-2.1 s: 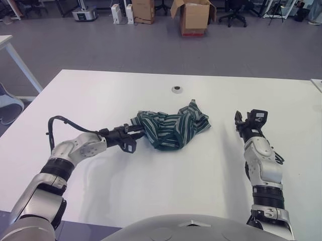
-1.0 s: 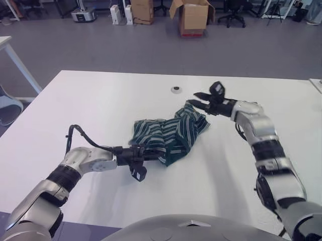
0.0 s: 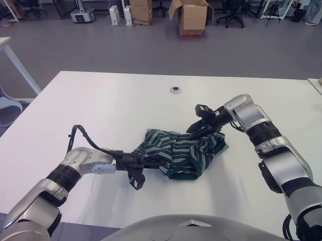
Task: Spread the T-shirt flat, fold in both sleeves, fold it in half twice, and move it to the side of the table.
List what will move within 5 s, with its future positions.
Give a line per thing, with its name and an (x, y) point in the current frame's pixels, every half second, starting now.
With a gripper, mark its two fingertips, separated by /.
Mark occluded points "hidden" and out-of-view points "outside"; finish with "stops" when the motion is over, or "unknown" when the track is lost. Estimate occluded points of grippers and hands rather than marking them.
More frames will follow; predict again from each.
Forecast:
green striped T-shirt: (182, 151) (185, 149) (186, 143) (184, 138) (185, 135) (183, 101) (179, 41) (182, 69) (165, 161) (166, 172) (165, 176)
left gripper: (166, 162)/(166, 164) (162, 154)/(162, 157) (154, 124)/(154, 127) (148, 96)/(149, 99) (146, 96)/(147, 99) (144, 96)/(145, 99) outside (129, 45)/(128, 48) (121, 203)/(119, 207) (131, 198)/(127, 214) (145, 169)/(143, 177)
right gripper: (188, 139)/(186, 132) (195, 145)/(193, 139) (199, 126)/(198, 124) (202, 117)/(201, 115) (199, 111)/(199, 109) (198, 107)/(198, 105) outside (236, 45)/(236, 42) (214, 185)/(214, 181) (219, 183)/(219, 173) (197, 116)/(200, 112)

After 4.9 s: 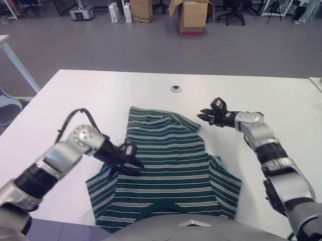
green striped T-shirt: (164, 177) (170, 173) (183, 156) (186, 147) (186, 138) (185, 136) (184, 136) (187, 135) (186, 136) (187, 135) (182, 134)
left gripper: (144, 167)/(141, 175) (151, 178)/(149, 186) (153, 140)/(152, 148) (135, 143)/(134, 150) (121, 134)/(123, 139) (124, 133)/(125, 135) (124, 125)/(124, 127) (161, 132)/(164, 135) (139, 104)/(143, 105) (135, 109)/(139, 111) (147, 121)/(150, 124)
right gripper: (197, 115)/(200, 111) (198, 119)/(199, 115) (200, 120)/(202, 115) (206, 136)/(207, 129) (212, 101)/(216, 96) (218, 98)/(223, 94) (219, 101)/(225, 98) (220, 106)/(225, 103) (239, 145)/(244, 143) (233, 145)/(234, 144) (199, 130)/(202, 128)

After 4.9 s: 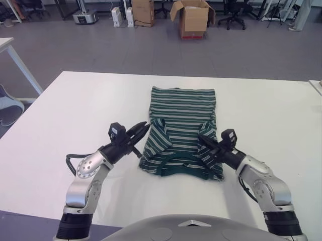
green striped T-shirt: (182, 134) (181, 140) (179, 150) (177, 161) (185, 138) (184, 129) (178, 129) (174, 130) (174, 136) (170, 145) (169, 148)
left gripper: (147, 122)/(151, 124) (146, 137)/(148, 140) (146, 165)/(147, 168) (146, 193)/(145, 196) (156, 115)/(156, 119) (156, 108)/(156, 111) (155, 115)/(154, 122) (181, 140)/(181, 151) (160, 145)/(160, 152) (140, 144)/(139, 157) (146, 164)/(143, 176)
right gripper: (198, 137)/(200, 135) (203, 138)/(206, 136) (207, 162)/(208, 159) (210, 186)/(210, 182) (222, 126)/(222, 123) (209, 107)/(209, 104) (201, 131)/(202, 124) (191, 120)/(192, 110) (185, 151)/(186, 143) (207, 153)/(208, 137) (213, 162)/(210, 148)

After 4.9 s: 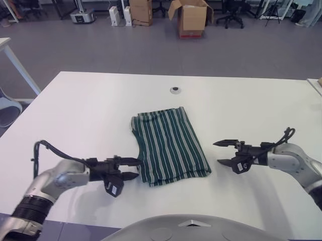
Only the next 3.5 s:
green striped T-shirt: (169, 147) (169, 153) (172, 155) (172, 143) (170, 131) (161, 124) (122, 124) (84, 124)
left gripper: (143, 162)/(139, 175) (158, 174)/(156, 179) (151, 169)/(150, 173) (152, 137)/(152, 140) (156, 104)/(158, 109) (153, 85)/(158, 92) (151, 95)/(157, 99) (150, 106)/(156, 106)
right gripper: (217, 160)/(213, 144) (198, 171)/(197, 165) (200, 170)/(201, 167) (203, 144)/(203, 141) (200, 124)/(200, 122) (200, 116)/(201, 114) (207, 109)/(210, 109) (214, 102)/(219, 103)

